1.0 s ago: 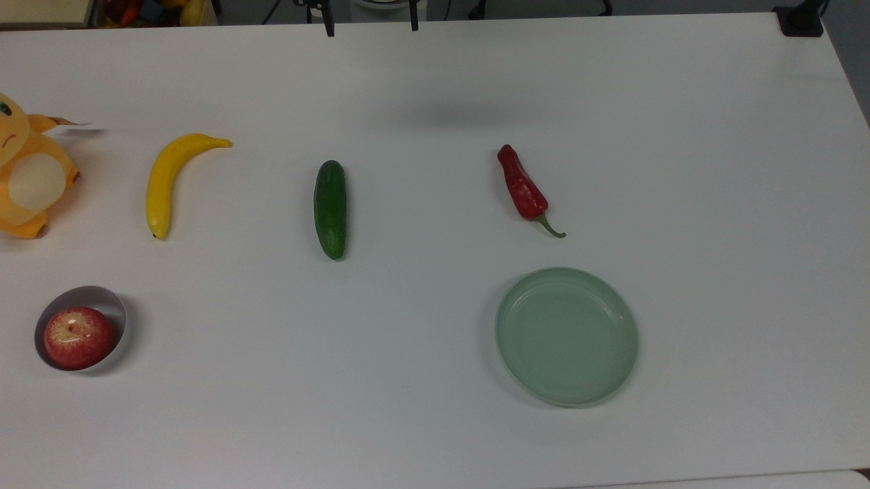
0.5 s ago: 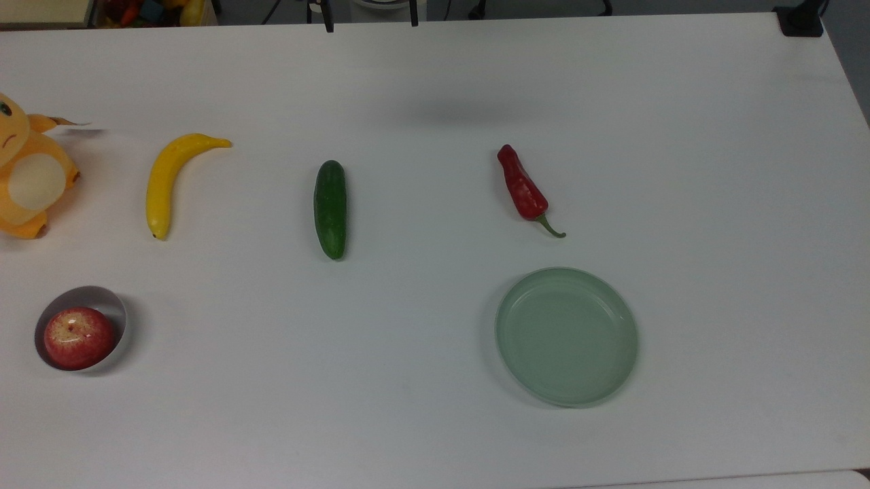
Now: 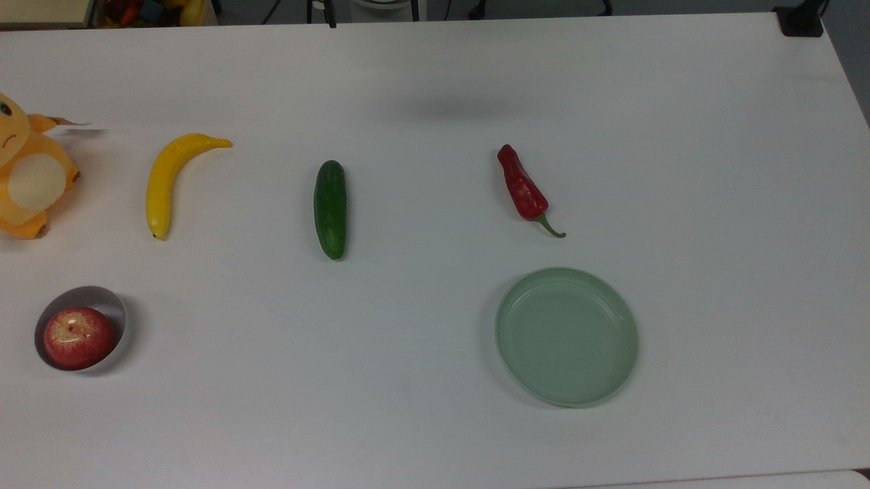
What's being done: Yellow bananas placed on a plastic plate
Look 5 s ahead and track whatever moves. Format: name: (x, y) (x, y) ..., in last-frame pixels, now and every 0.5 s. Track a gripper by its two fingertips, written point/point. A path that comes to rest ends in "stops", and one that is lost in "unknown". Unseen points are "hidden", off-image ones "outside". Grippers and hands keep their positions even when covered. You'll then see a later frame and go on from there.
yellow banana: (171, 173) (171, 173) (171, 173) (171, 173) (171, 173) (169, 172) (164, 170) (166, 172) (203, 176) (295, 191) (395, 214)
gripper: (336, 24)/(411, 18) (332, 52)/(402, 43) (184, 90)/(255, 94) (128, 117)/(194, 130) (114, 136)/(173, 152) (123, 153)/(178, 168) (142, 163)/(169, 171) (148, 166)/(167, 171) (181, 172)/(202, 177) (265, 187)/(287, 191) (379, 209)/(402, 214)

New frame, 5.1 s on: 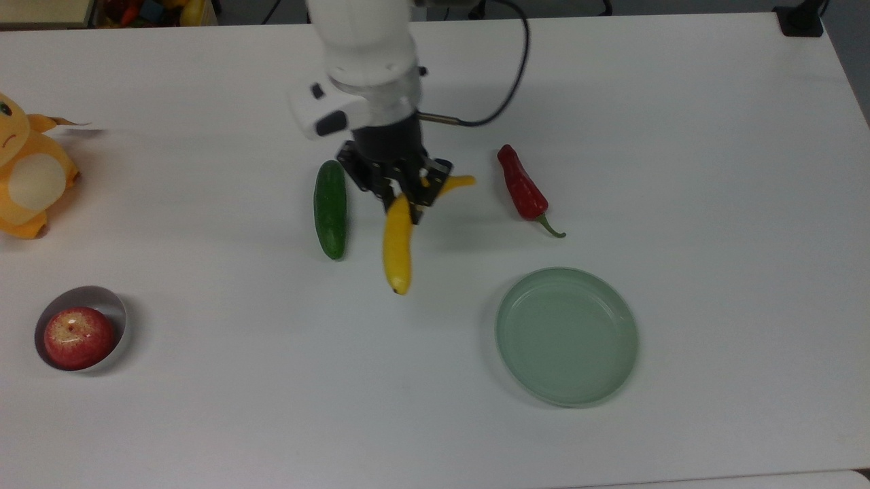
yellow banana: (406, 217) (498, 249) (540, 280) (547, 297) (548, 313) (549, 321) stops
gripper: (390, 212)/(412, 218) (483, 240)/(504, 247) (525, 273)/(546, 279) (532, 294)/(553, 299) (533, 305)/(555, 312) (517, 296)/(577, 313) (479, 251)/(545, 271) (398, 85)/(461, 115) outside outside (313, 8)/(391, 6)

